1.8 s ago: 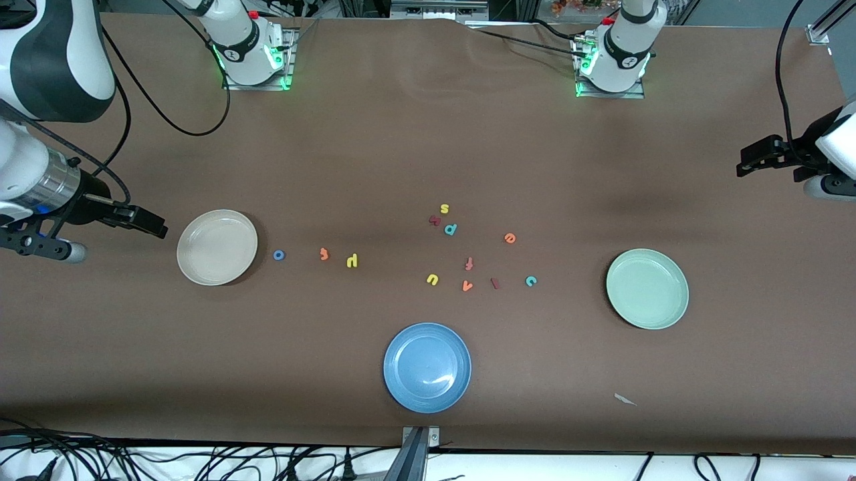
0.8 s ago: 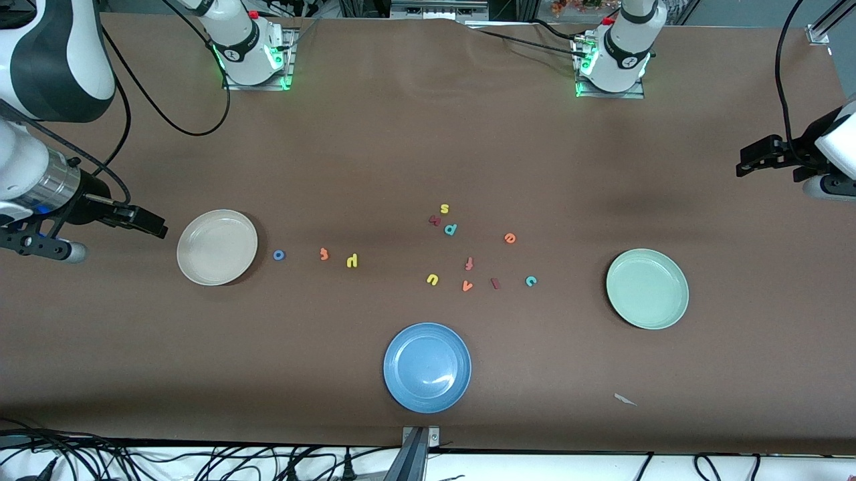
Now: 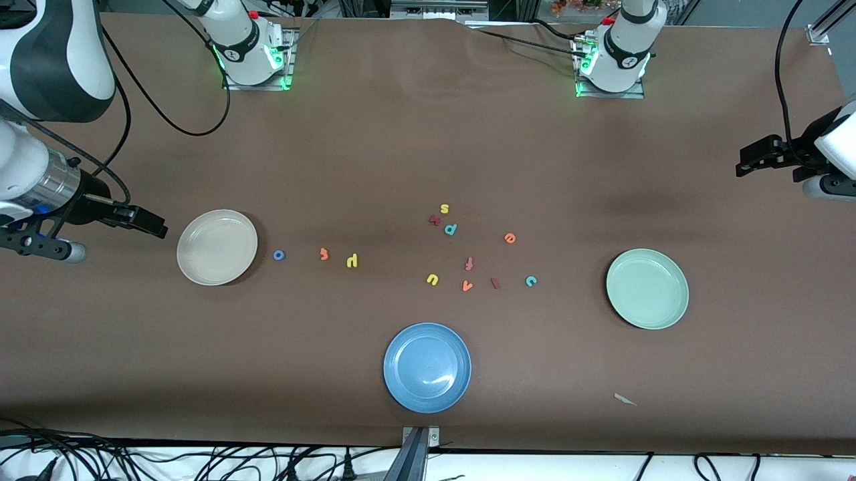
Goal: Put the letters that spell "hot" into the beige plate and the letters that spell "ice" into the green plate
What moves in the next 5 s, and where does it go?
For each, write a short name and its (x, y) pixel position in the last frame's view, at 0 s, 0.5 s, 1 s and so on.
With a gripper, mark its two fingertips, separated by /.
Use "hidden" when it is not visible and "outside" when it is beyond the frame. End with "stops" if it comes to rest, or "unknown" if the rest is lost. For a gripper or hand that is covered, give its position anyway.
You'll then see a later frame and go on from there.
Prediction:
robot's left gripper: (739, 171)/(792, 176) (734, 171)/(787, 177) (693, 173)/(744, 179) (637, 180)/(686, 185) (575, 201)/(620, 202) (528, 220)/(567, 218) (503, 227)/(540, 223) (496, 233)/(530, 229) (499, 236)/(532, 232) (498, 236)/(525, 232) (498, 239)/(521, 235)
robot's right gripper: (119, 223)/(163, 234) (123, 224)/(166, 234) (180, 235)/(221, 245) (227, 238)/(267, 244) (242, 241)/(280, 245) (251, 240)/(288, 240) (263, 243)/(297, 240) (270, 247)/(295, 242) (262, 252)/(284, 247) stops

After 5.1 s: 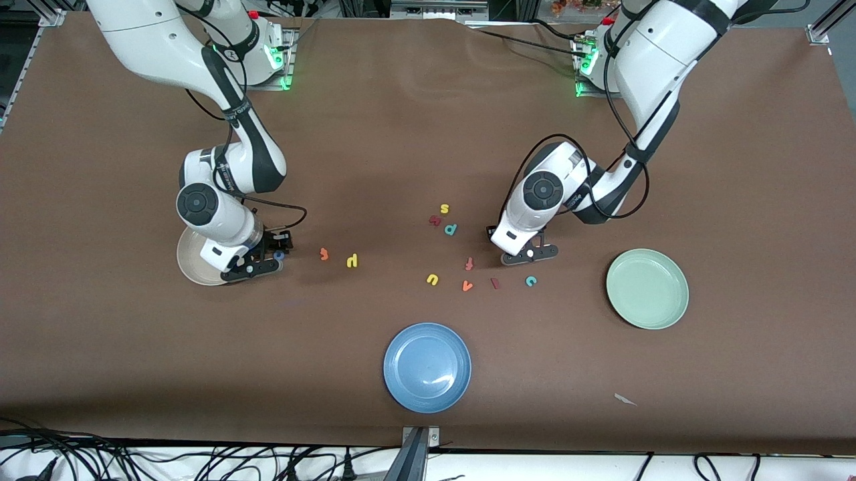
robot's left gripper: (499, 239)/(519, 235) (499, 238)/(514, 235) (502, 239)/(513, 237) (506, 241)/(516, 240) (534, 247)/(545, 245) (579, 259)/(591, 260) (627, 268)/(639, 271) (641, 270)/(654, 273) (647, 272)/(659, 274) (637, 270)/(670, 277) (609, 266)/(647, 274)
robot's right gripper: (264, 255)/(286, 250) (264, 256)/(288, 250) (268, 258)/(291, 252) (269, 258)/(291, 253) (272, 258)/(289, 253) (273, 258)/(287, 254) (275, 257)/(284, 255) (274, 257)/(284, 254) (254, 257)/(264, 255) (212, 259)/(223, 258) (191, 254)/(202, 253)

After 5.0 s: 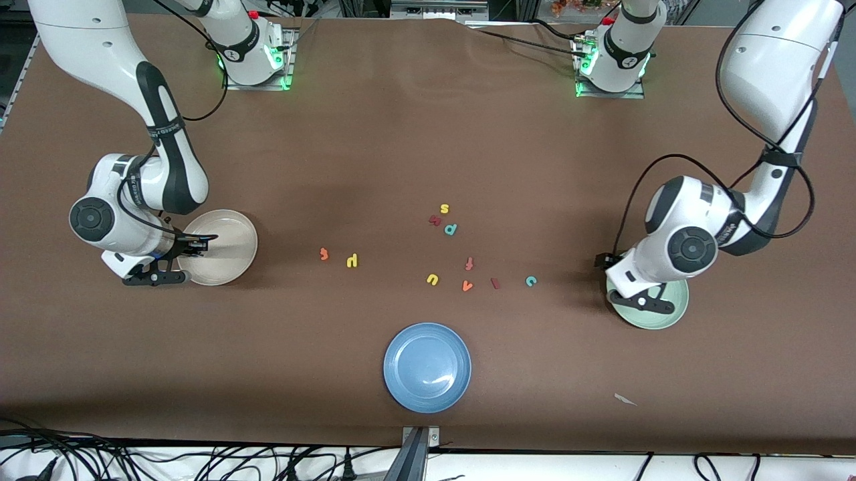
robot's left gripper: (605, 266)/(643, 274) (559, 264)/(596, 265) (538, 270)/(573, 268) (518, 272)/(552, 267) (515, 278)/(546, 272) (520, 278)/(541, 274) (525, 282)/(542, 279) (525, 282)/(538, 279) (525, 282)/(535, 279) (540, 287)/(550, 285) (592, 291)/(604, 290)
robot's right gripper: (191, 253)/(202, 253) (206, 254)/(238, 251) (263, 253)/(294, 246) (295, 255)/(324, 250) (308, 254)/(333, 249) (314, 254)/(331, 251) (317, 255)/(329, 253) (320, 255)/(327, 254) (300, 257)/(307, 256) (231, 250)/(238, 251) (222, 242)/(229, 242)

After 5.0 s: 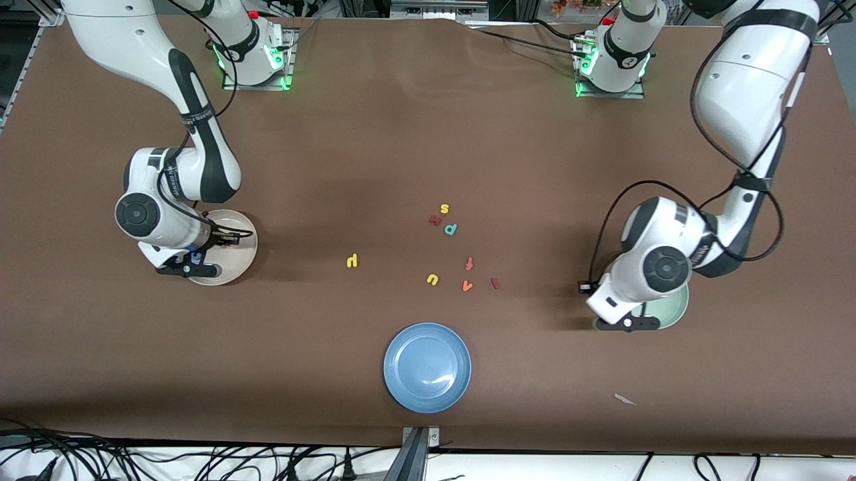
robot's left gripper: (589, 290)/(600, 290) (621, 291)/(633, 292) (632, 290)/(650, 293) (621, 286)/(659, 296) (590, 284)/(628, 291) (562, 278)/(599, 283) (538, 271)/(575, 273) (515, 273)/(551, 272) (489, 272)/(523, 266) (484, 277)/(516, 269) (486, 279)/(512, 272)
robot's right gripper: (223, 242)/(230, 243) (217, 241)/(224, 241) (215, 240)/(221, 241) (207, 240)/(213, 241) (206, 239)/(213, 240) (206, 239)/(213, 239) (200, 238)/(207, 238) (194, 238)/(219, 239) (205, 240)/(239, 241) (229, 238)/(263, 241) (257, 243)/(290, 243)

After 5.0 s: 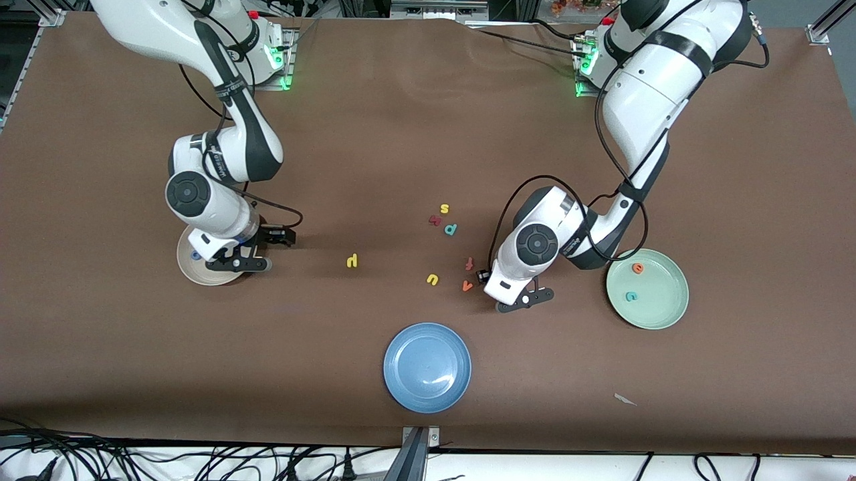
robot's left gripper: (486, 279)/(512, 271) (487, 280)/(504, 275) (493, 279)/(498, 278) (496, 282)/(499, 280) (537, 288)/(541, 287) (591, 294)/(595, 294) (643, 294)/(647, 294) (644, 290)/(666, 298) (637, 287)/(674, 299) (643, 284)/(681, 295) (645, 285)/(683, 295)
robot's right gripper: (255, 243)/(289, 243) (289, 250)/(323, 248) (312, 247)/(345, 247) (319, 245)/(351, 247) (328, 245)/(359, 247) (331, 255)/(362, 251) (333, 259)/(364, 254) (333, 259)/(364, 254) (335, 260)/(366, 254) (340, 261)/(367, 256) (349, 263)/(360, 261)

